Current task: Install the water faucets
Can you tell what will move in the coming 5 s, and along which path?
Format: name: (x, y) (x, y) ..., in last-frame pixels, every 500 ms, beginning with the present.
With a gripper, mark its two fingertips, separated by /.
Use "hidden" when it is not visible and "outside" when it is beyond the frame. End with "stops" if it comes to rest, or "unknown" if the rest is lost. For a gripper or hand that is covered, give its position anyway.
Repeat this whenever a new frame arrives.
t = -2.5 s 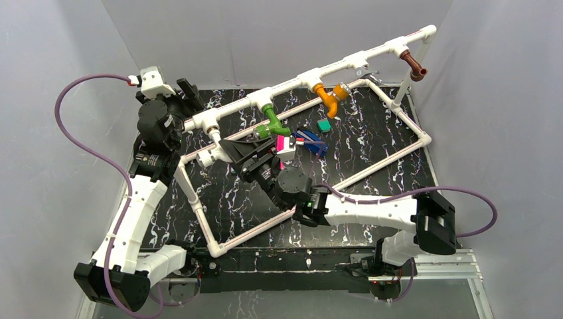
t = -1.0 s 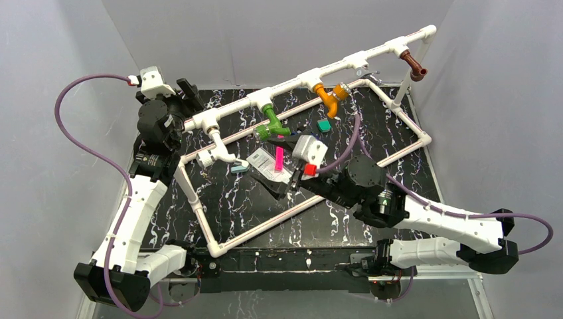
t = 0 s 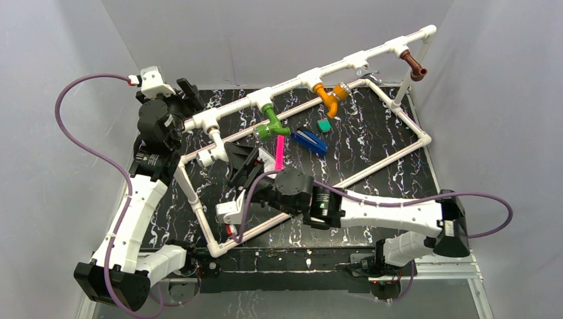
white faucet: (216, 151) (215, 150) (215, 150) (214, 149) (214, 148) (219, 146) (223, 145) stops
robot's right gripper: (227, 164)/(224, 146) (214, 156)/(212, 145) (213, 153)/(212, 144) (213, 148)/(213, 142) (212, 146)/(215, 139) (213, 145)/(222, 139) (216, 144)/(225, 141) (220, 143)/(225, 146) (223, 143)/(223, 148) (224, 145)/(225, 152) (228, 148)/(232, 156)

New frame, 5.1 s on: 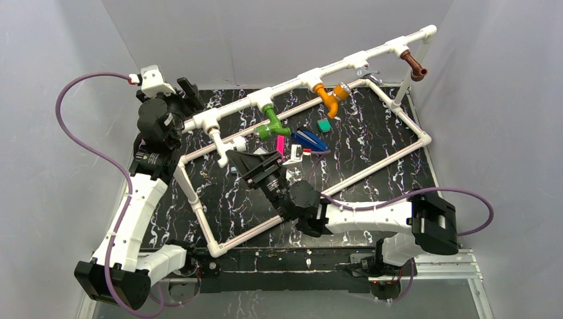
robot's right gripper: (228, 150)/(233, 157) (237, 158)/(246, 154) (238, 168)/(254, 145) (237, 174)/(240, 149) (229, 162)/(225, 147) (222, 153)/(220, 142) (220, 149)/(220, 145) (216, 147)/(218, 142) (215, 148)/(222, 142) (216, 148)/(225, 145) (218, 145)/(223, 147)

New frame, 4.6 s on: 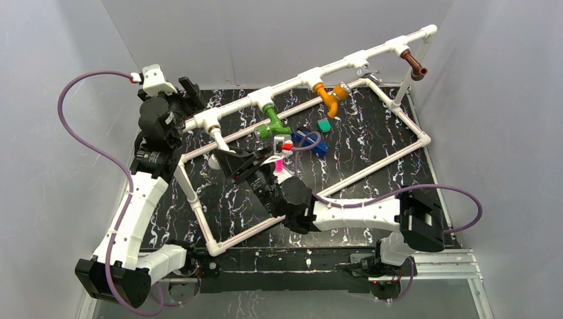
robot's right gripper: (217, 147)/(225, 145) (218, 145)/(223, 147) (217, 146)/(223, 148) (223, 136)/(237, 138) (226, 149)/(247, 133) (240, 169)/(251, 134) (237, 159)/(231, 139) (227, 154)/(214, 143) (222, 154)/(211, 146) (217, 149)/(214, 147) (213, 150)/(212, 145)

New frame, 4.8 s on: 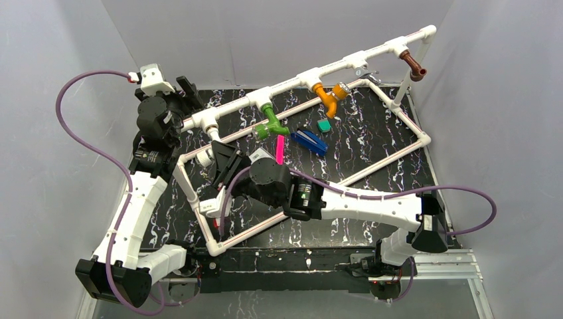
white faucet: (214, 150) (213, 146) (217, 144) (223, 144) stops
robot's right gripper: (215, 149)/(212, 145) (211, 148)/(214, 142) (216, 144)/(224, 139) (218, 143)/(224, 142) (219, 142)/(223, 144) (223, 141)/(235, 142) (238, 147)/(258, 140) (242, 169)/(263, 139) (246, 173)/(246, 149) (235, 161)/(227, 147) (223, 154)/(214, 143)

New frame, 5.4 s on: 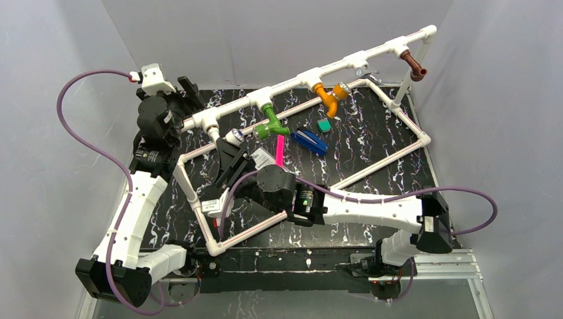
robot's right gripper: (222, 149)/(216, 141) (220, 145)/(218, 140) (217, 147)/(221, 139) (217, 149)/(227, 143) (218, 147)/(229, 145) (219, 146)/(229, 147) (219, 145)/(227, 148) (229, 132)/(247, 133) (228, 142)/(253, 123) (239, 157)/(250, 126) (237, 156)/(229, 140)

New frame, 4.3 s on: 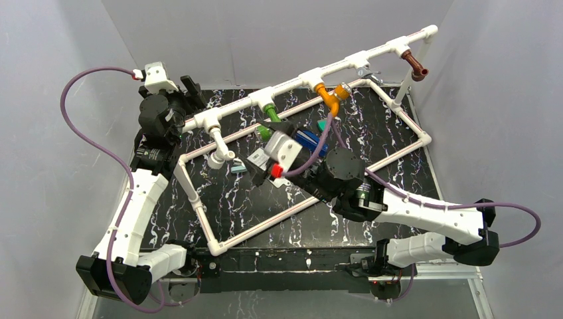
robot's right gripper: (236, 152)/(255, 121) (239, 154)/(235, 133) (231, 159)/(219, 148) (225, 156)/(213, 150) (217, 149)/(214, 148) (215, 148)/(213, 143) (217, 145)/(223, 139) (229, 155)/(235, 151) (260, 131)/(265, 130) (241, 150)/(263, 128) (217, 158)/(234, 132)

